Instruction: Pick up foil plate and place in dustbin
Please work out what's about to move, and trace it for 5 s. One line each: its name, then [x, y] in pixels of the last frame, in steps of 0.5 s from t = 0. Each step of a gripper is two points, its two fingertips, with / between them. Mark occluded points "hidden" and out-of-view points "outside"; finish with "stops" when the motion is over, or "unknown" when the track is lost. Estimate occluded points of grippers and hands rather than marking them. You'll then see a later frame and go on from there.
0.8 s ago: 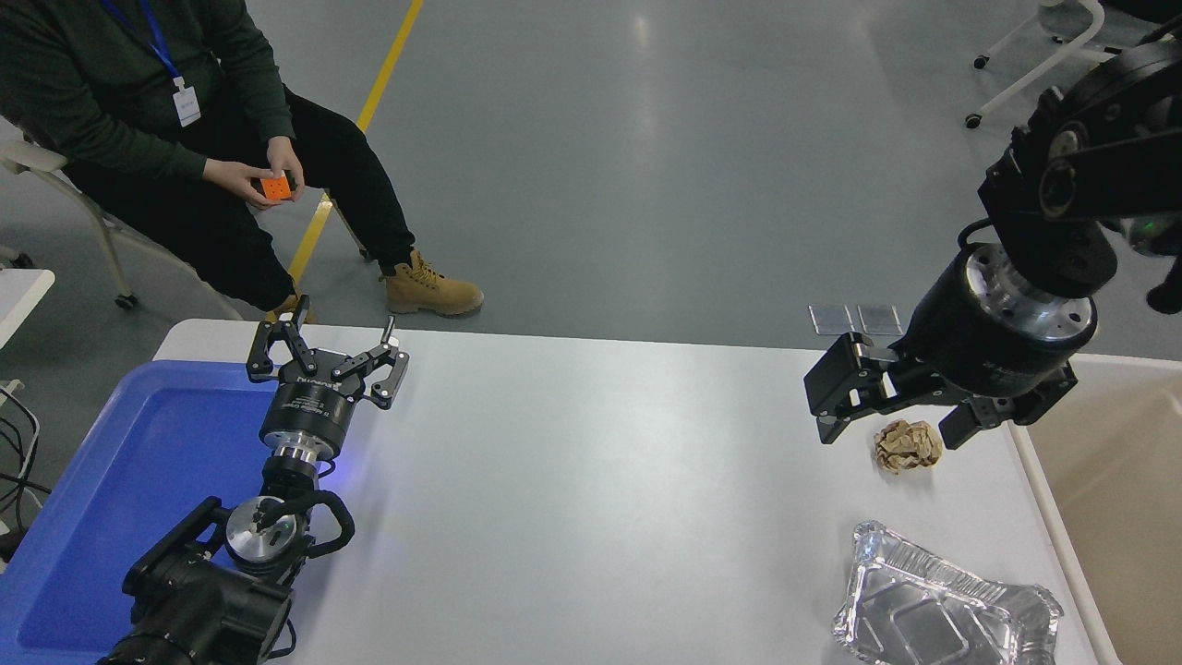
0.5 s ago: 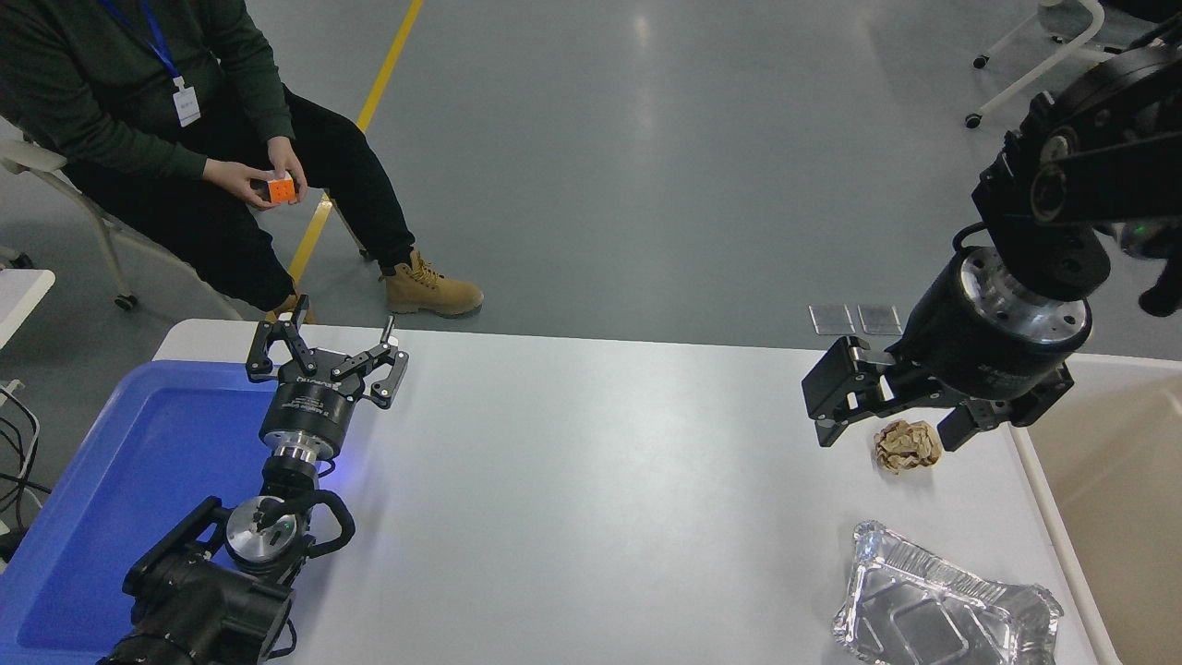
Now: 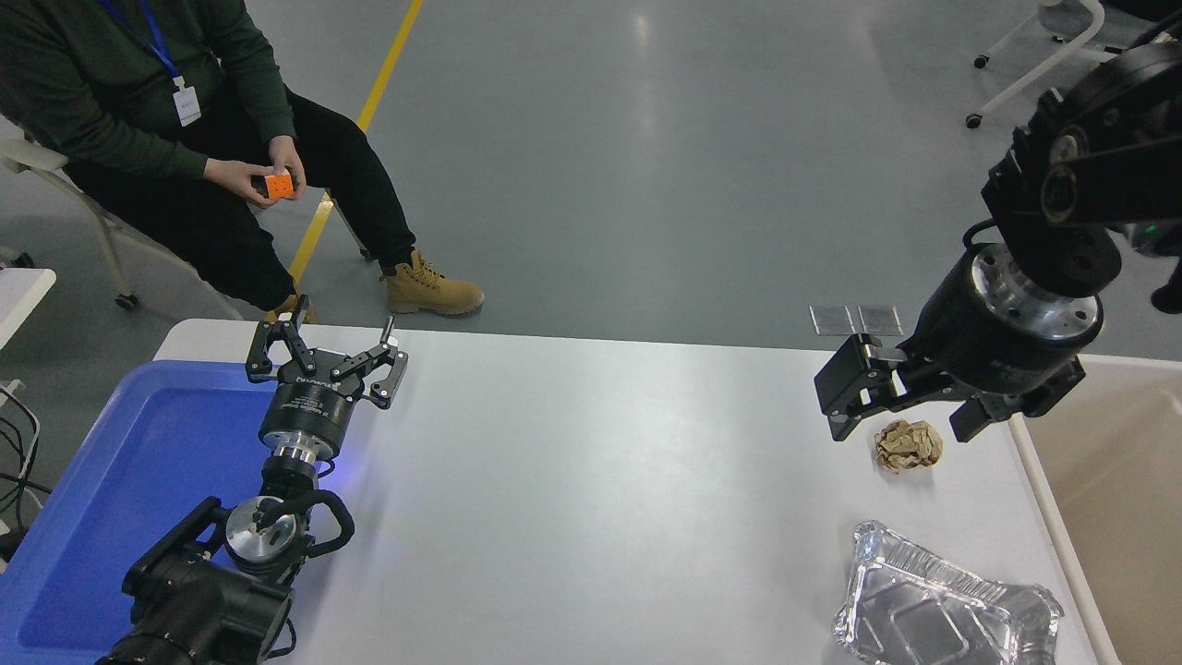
silver foil plate: [946, 611] [946, 611] [946, 611] [946, 611] [946, 611] [946, 611] [946, 611] [951, 615] [970, 602] [1009, 569] [1056, 523]
right gripper: [837, 436]/[962, 438] [948, 460]/[1070, 467] [1087, 574]/[1180, 590] [1047, 610]/[1152, 639] [1003, 633]/[1096, 661] [991, 642]/[1068, 663] [1003, 641]/[1037, 663] [1018, 641]/[1023, 662] [1045, 632]/[1047, 648] [1103, 587]/[1093, 609] [1172, 527]/[1149, 558]

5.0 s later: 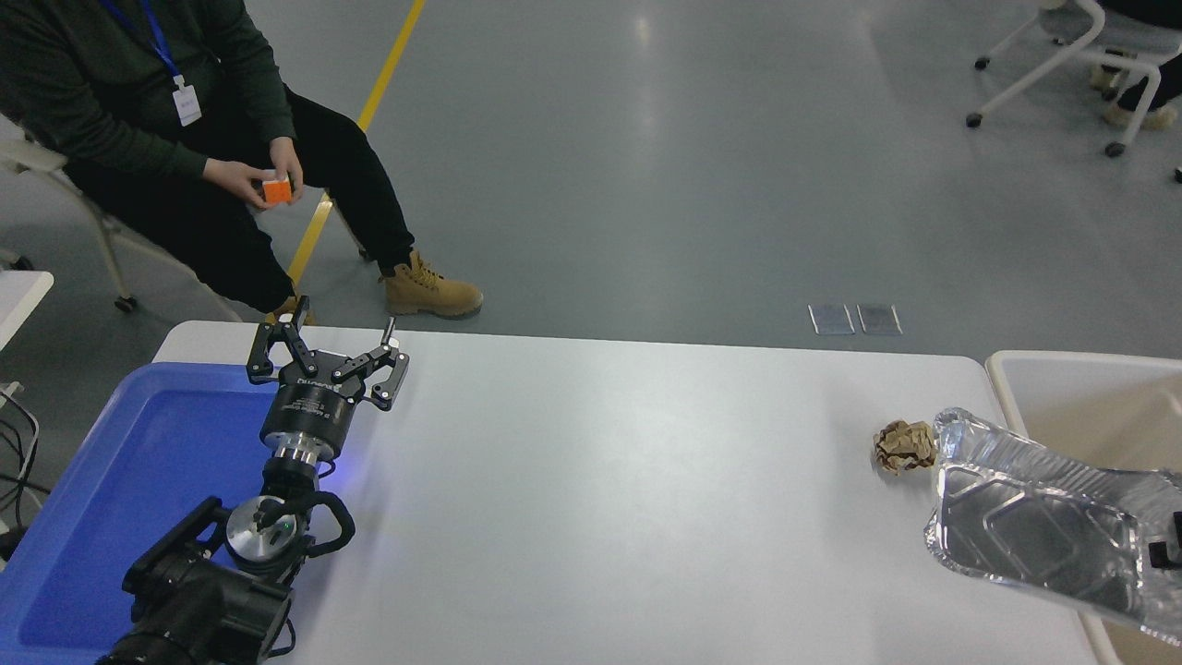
silver foil plate: [1058, 521] [1119, 333] [1170, 189] [1180, 217] [1180, 257] [1180, 373] [1180, 469] hidden hidden hidden hidden
right gripper: [1175, 525]/[1151, 556] outside outside outside outside outside [1180, 545]/[1158, 610] [1178, 564]/[1152, 617] outside outside outside

